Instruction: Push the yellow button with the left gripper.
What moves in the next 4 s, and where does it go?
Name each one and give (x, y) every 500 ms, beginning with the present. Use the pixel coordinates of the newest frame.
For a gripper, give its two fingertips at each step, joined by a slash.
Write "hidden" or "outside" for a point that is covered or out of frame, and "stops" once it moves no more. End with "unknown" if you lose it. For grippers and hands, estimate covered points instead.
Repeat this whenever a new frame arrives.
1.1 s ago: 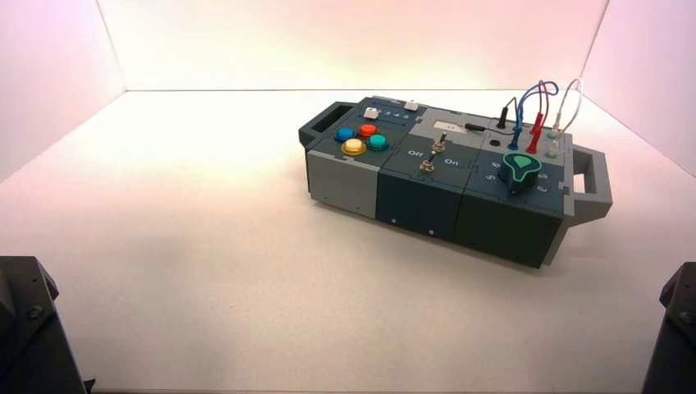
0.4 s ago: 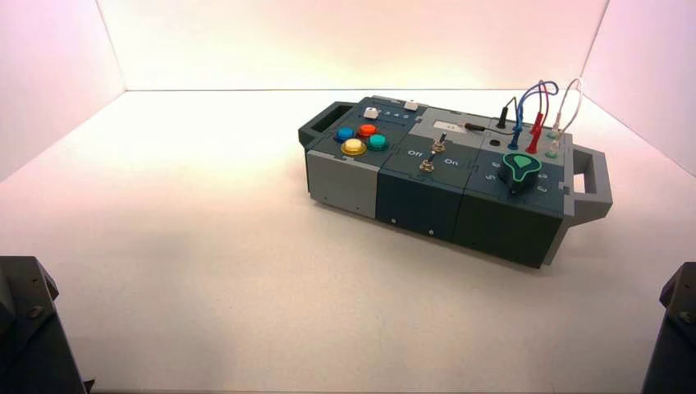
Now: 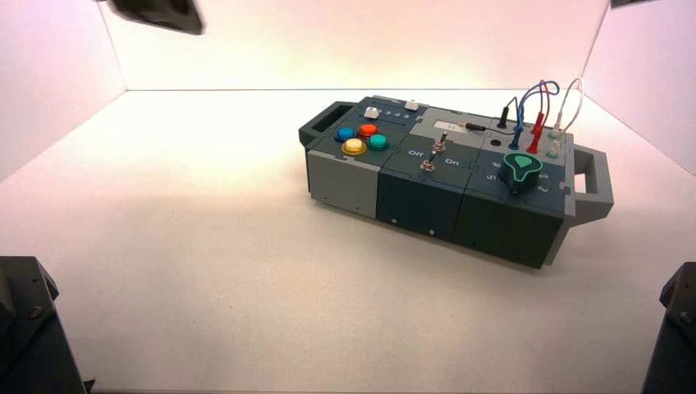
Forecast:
left gripper: (198, 34)/(202, 32) (303, 88)/(309, 86) (353, 124)/(358, 124) (353, 137)/(357, 137) (352, 151)/(357, 151) (353, 150)/(358, 150) (354, 147)/(359, 147) stops

